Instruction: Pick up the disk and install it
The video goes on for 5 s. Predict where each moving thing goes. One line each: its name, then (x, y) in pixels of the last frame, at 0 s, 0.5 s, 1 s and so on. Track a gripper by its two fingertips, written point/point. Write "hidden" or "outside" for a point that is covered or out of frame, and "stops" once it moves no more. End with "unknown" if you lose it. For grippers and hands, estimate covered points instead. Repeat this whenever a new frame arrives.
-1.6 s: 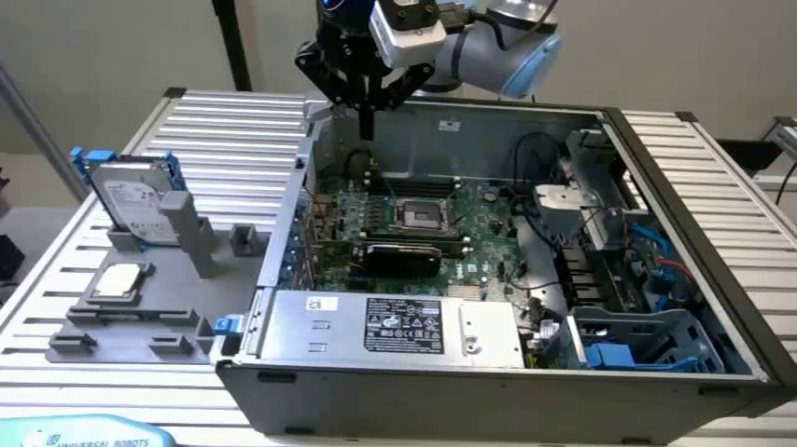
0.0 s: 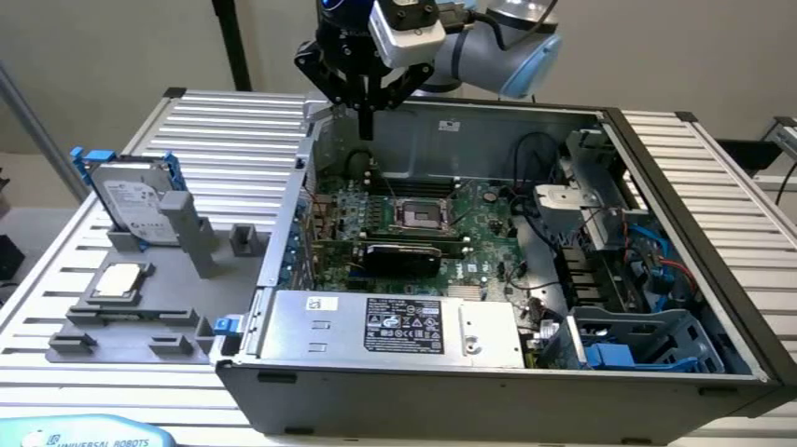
gripper: (366, 136)/(365, 136) (346, 136)/(345, 135) (324, 134)/(324, 134) (303, 132)/(303, 132) (282, 128)/(282, 128) (262, 125)/(262, 125) (242, 124)/(241, 124) (221, 124)/(220, 124) (200, 125)/(199, 125) (179, 125)/(179, 125) (158, 125)/(158, 125)

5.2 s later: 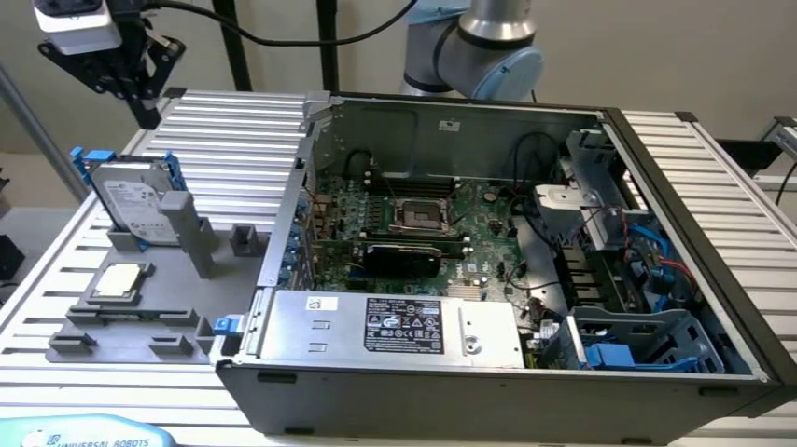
gripper: (150, 126)/(150, 126) (130, 126)/(129, 126) (109, 126)/(109, 126) (89, 126)/(88, 126) (79, 125)/(78, 125) stops

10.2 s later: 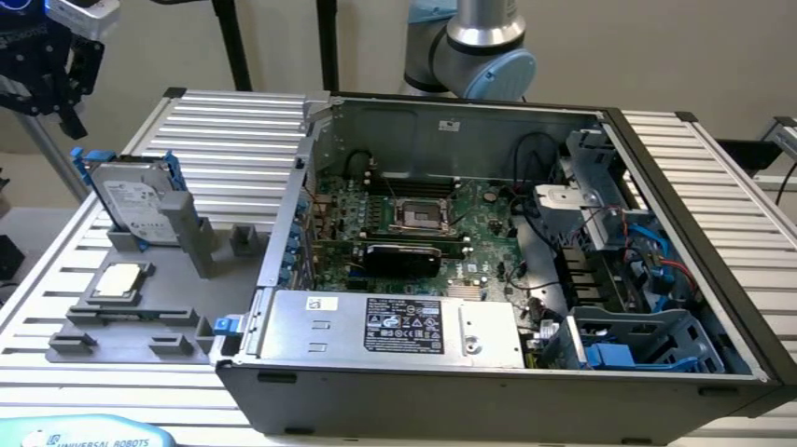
gripper: (77, 135)/(76, 135) (76, 135)/(76, 136) (76, 136)/(76, 136) (77, 136)/(77, 136) (78, 136)/(77, 136) (78, 137)/(77, 137) (79, 137)/(78, 137) (82, 138)/(82, 138) (87, 140)/(86, 140) (90, 140)/(88, 143) (95, 135)/(85, 147)

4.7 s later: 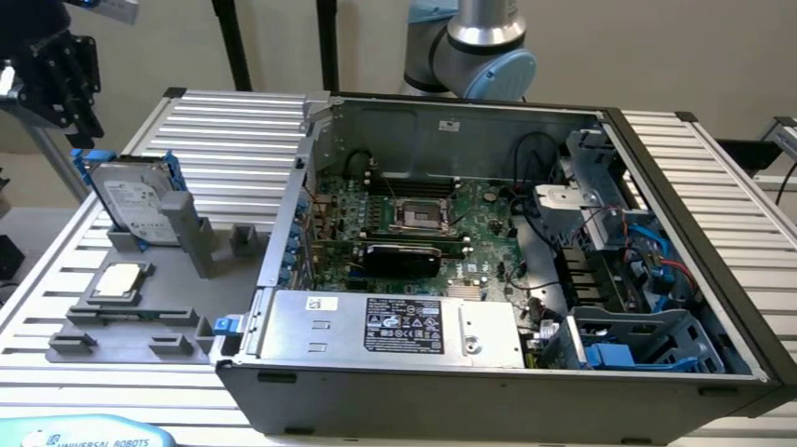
gripper: (92, 138)/(86, 145) (100, 132)/(86, 149) (106, 131)/(90, 150) (105, 132)/(90, 151) (105, 134)/(87, 156) (106, 140)/(87, 164) (108, 147)/(90, 171) (111, 153)/(94, 177) (114, 158)/(96, 183) (117, 164)/(100, 188) (119, 167)/(102, 192)

